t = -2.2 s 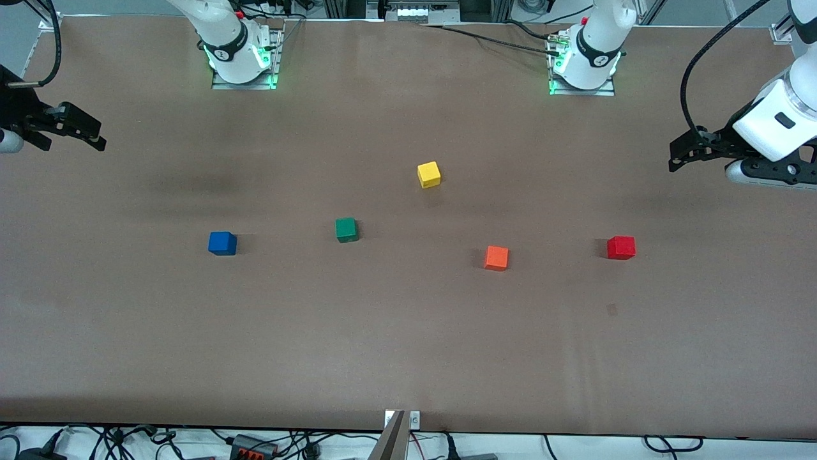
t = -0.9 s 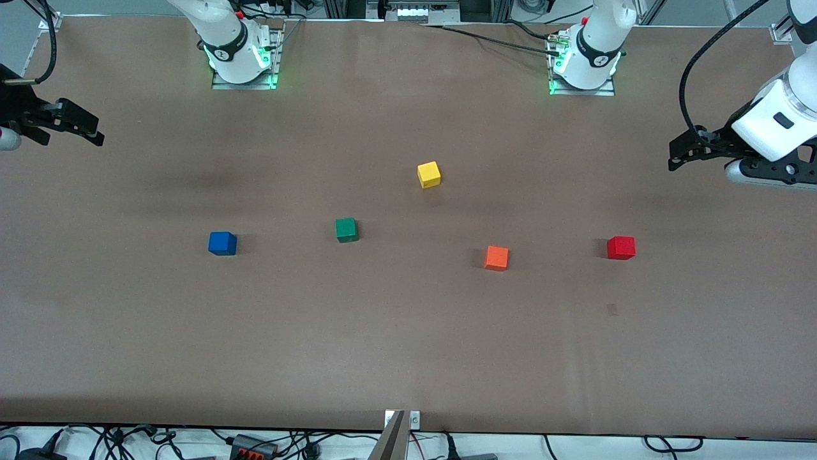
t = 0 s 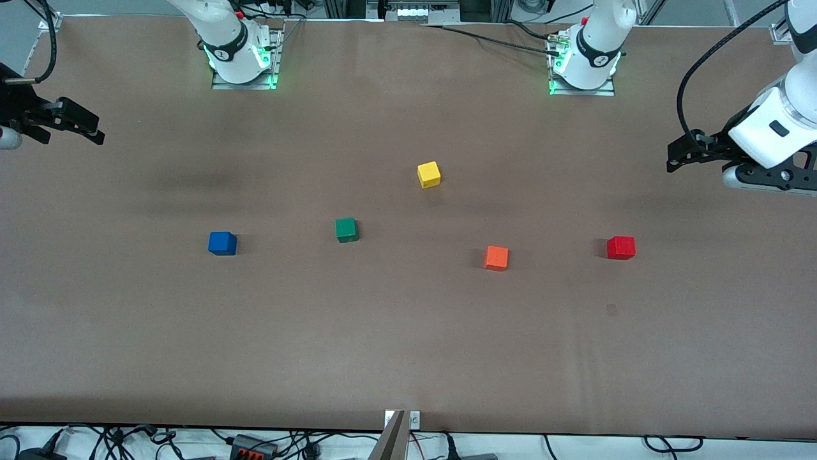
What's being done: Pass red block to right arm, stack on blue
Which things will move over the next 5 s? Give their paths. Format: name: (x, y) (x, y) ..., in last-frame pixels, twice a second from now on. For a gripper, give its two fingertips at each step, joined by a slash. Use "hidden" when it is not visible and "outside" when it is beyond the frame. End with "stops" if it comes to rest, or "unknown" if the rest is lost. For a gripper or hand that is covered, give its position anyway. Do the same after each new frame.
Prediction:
red block: (620, 248) (620, 248) (620, 248) (620, 248) (620, 248) (620, 248) (622, 248) (624, 247) (608, 232) (575, 219) (509, 215)
robot's left gripper: (669, 168)/(720, 173) (666, 169)/(715, 174) (663, 200)/(707, 201) (634, 228)/(672, 230) (620, 240)/(654, 244) (607, 246)/(640, 251) (613, 251)/(633, 254) (622, 248)/(643, 255) (619, 223)/(638, 238) (567, 208)/(579, 230) (499, 203)/(505, 228)
robot's right gripper: (53, 140)/(101, 140) (53, 140)/(101, 140) (55, 140)/(103, 141) (58, 141)/(105, 141) (66, 146)/(113, 145) (96, 156)/(142, 152) (139, 170)/(184, 163) (223, 190)/(260, 178) (283, 205)/(302, 200) (311, 215)/(319, 213) (333, 219)/(329, 215)

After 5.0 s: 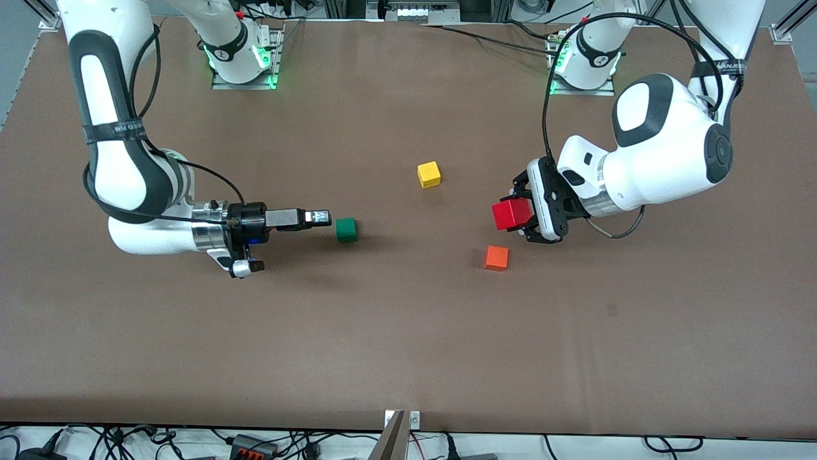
red block: (512, 215) (463, 217) (403, 222) (375, 213) (376, 216) (377, 218) (378, 220) (379, 221) (379, 222) (368, 225) (336, 234)
robot's left gripper: (502, 202)/(508, 228) (457, 204)/(460, 231) (398, 212)/(404, 238) (371, 203)/(376, 229) (371, 208)/(377, 233) (372, 209)/(378, 234) (373, 209)/(379, 235) (374, 210)/(380, 236) (375, 206)/(384, 241) (386, 210)/(398, 253) (402, 213)/(412, 259)
robot's right gripper: (332, 219)/(329, 215) (340, 217)/(332, 212) (347, 220)/(336, 219) (354, 222)/(344, 222) (360, 220)/(349, 219) (372, 215)/(362, 214) (383, 217)/(374, 216) (387, 218)/(381, 217) (386, 219)/(381, 217) (385, 221)/(380, 219) (356, 234)/(355, 231)

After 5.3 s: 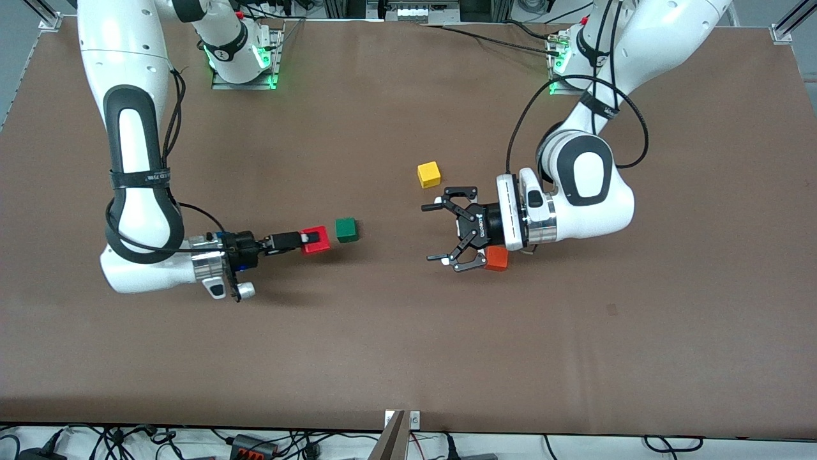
red block: (315, 239) (257, 235) (198, 235) (204, 235) (210, 235) (202, 237) (207, 240) (210, 242) stops
robot's left gripper: (421, 211)/(426, 257) (440, 204)/(440, 248) (480, 196)/(478, 238) (538, 193)/(542, 233) (589, 201)/(611, 235) (603, 198)/(642, 221) (624, 194)/(671, 211) (674, 192)/(725, 200) (683, 173)/(738, 179) (671, 166)/(724, 169) (679, 166)/(731, 168)
robot's right gripper: (317, 240)/(321, 236) (250, 237)/(264, 231) (190, 237)/(210, 231) (197, 241)/(219, 237) (202, 234)/(223, 234) (194, 235)/(215, 236) (199, 240)/(220, 241) (201, 242)/(222, 244) (206, 243)/(227, 243) stops

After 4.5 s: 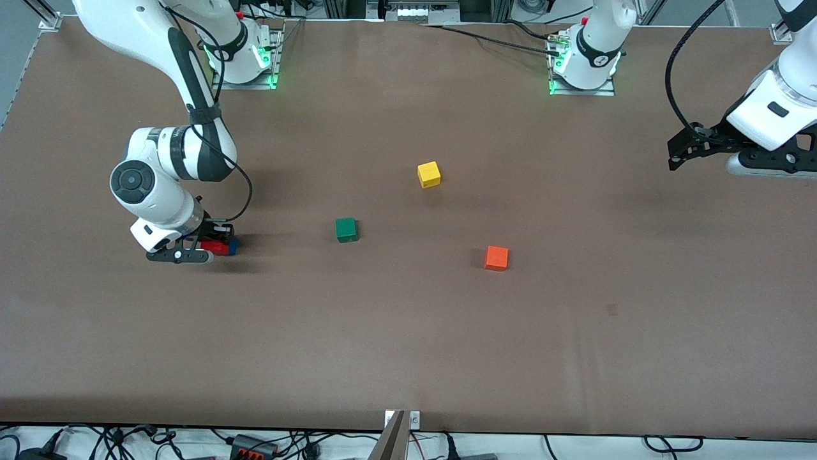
robot's right gripper: (207, 242)/(228, 243) (208, 240)/(228, 240) (197, 234)/(231, 236) (168, 229)/(207, 232) (106, 216)/(151, 219) (74, 208)/(122, 214) (41, 199)/(87, 205) (31, 182)/(79, 186) (43, 165)/(91, 168) (46, 160)/(93, 163) (47, 160)/(94, 163)

